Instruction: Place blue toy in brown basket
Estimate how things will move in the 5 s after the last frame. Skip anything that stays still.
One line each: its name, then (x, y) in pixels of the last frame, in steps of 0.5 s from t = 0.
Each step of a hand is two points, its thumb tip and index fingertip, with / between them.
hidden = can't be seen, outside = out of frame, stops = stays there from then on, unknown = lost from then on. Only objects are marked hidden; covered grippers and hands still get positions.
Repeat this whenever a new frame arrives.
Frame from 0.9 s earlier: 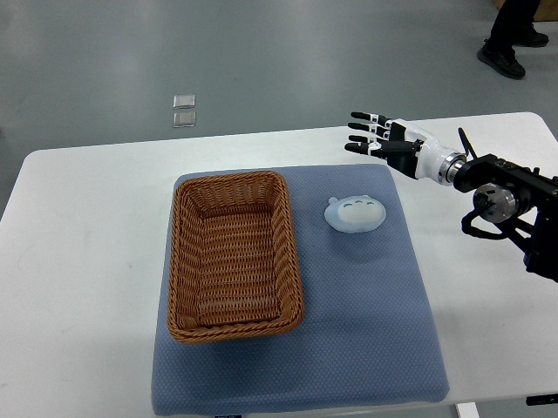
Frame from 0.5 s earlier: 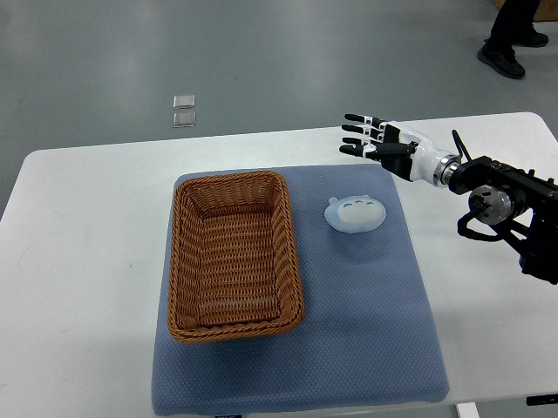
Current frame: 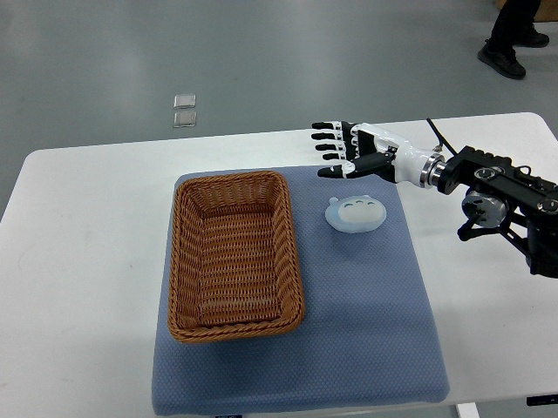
light blue plush toy: (356, 214) (356, 214) (357, 216) (358, 218) (336, 184) (259, 181) (221, 211) (215, 230) (217, 240) stops
black and white robot hand: (318, 173)/(323, 157) (355, 221)/(330, 173) (358, 224)/(337, 186) (361, 227)/(344, 198) (341, 190)/(329, 164) (266, 185)/(251, 159) (230, 215)/(212, 186) (238, 242)/(210, 191) (266, 194)/(264, 156) (326, 145)/(323, 134) (351, 152)/(333, 149)

